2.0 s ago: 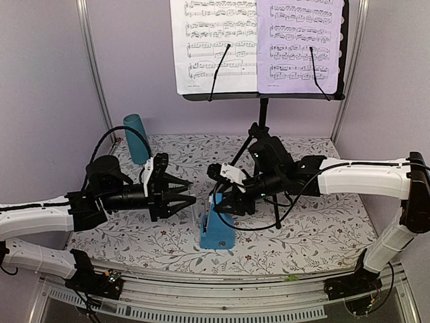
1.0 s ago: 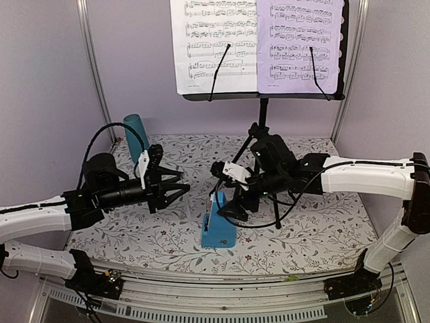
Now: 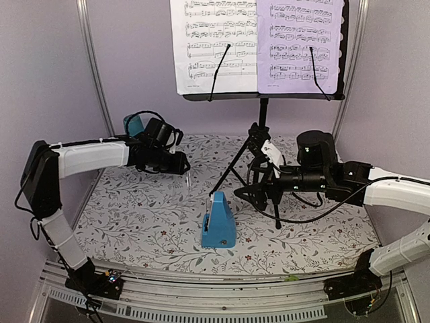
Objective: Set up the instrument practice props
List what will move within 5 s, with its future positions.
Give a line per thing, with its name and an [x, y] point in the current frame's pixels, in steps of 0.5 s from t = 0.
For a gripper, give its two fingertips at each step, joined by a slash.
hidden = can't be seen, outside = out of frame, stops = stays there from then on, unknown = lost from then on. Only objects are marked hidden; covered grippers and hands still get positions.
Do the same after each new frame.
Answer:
blue metronome: [219, 223] [219, 223] [219, 223] [219, 223] [219, 223] [220, 223] [231, 224] stops
robot's left gripper: [179, 167]/[188, 167] [180, 173]/[189, 173] [179, 171]/[193, 171] [176, 166]/[190, 167] [185, 201]/[197, 208] [190, 218]/[203, 227] [206, 230]/[219, 240] [208, 214]/[215, 230] [219, 213]/[222, 228] [221, 216]/[224, 227] [221, 220]/[223, 229]
robot's right gripper: [235, 192]/[249, 167] [236, 196]/[250, 172] [232, 197]/[248, 175] [233, 194]/[251, 175] [234, 192]/[253, 174] [236, 191]/[256, 173] [239, 189]/[259, 172] [239, 191]/[259, 179] [237, 193]/[258, 184] stops

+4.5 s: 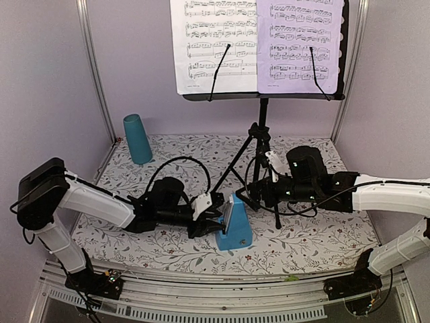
robot's left gripper: [221, 216]/[224, 227] [221, 220]/[223, 229] [222, 222]/[223, 228] [222, 223]/[223, 227] [222, 219]/[223, 222] [222, 214]/[223, 218] [222, 208]/[223, 215] [221, 197]/[225, 212] [223, 201]/[226, 217] stops

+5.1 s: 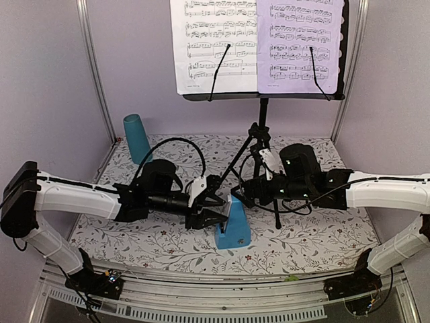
robot's left gripper: [225, 205]/[227, 220] [227, 208]/[228, 223] [230, 214]/[231, 230] [233, 219]/[233, 234] [232, 226]/[233, 242] [226, 204]/[231, 231] [203, 178]/[217, 205] [184, 163]/[201, 182] [165, 156]/[185, 169] [158, 160]/[179, 169] [151, 161]/[171, 167]
robot's right gripper: [233, 191]/[254, 182] [232, 191]/[253, 182] [231, 191]/[253, 182] [231, 191]/[253, 182] [231, 191]/[252, 182] [231, 191]/[253, 181] [233, 185]/[256, 175] [251, 170]/[274, 160] [277, 176]/[299, 170] [295, 170]/[316, 169] [312, 168]/[332, 172]

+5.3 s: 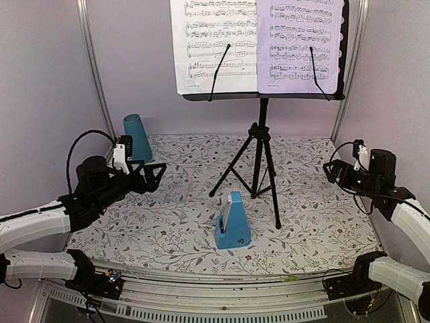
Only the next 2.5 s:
robot's left gripper: [144, 162]/[165, 165] [133, 162]/[154, 161] [118, 163]/[140, 159] [99, 165]/[122, 161] [90, 171]/[114, 168] [96, 165]/[120, 165]
robot's right gripper: [324, 166]/[343, 173] [328, 161]/[348, 168] [339, 166]/[359, 172] [332, 170]/[353, 173] [329, 164]/[350, 165] [328, 165]/[348, 165]

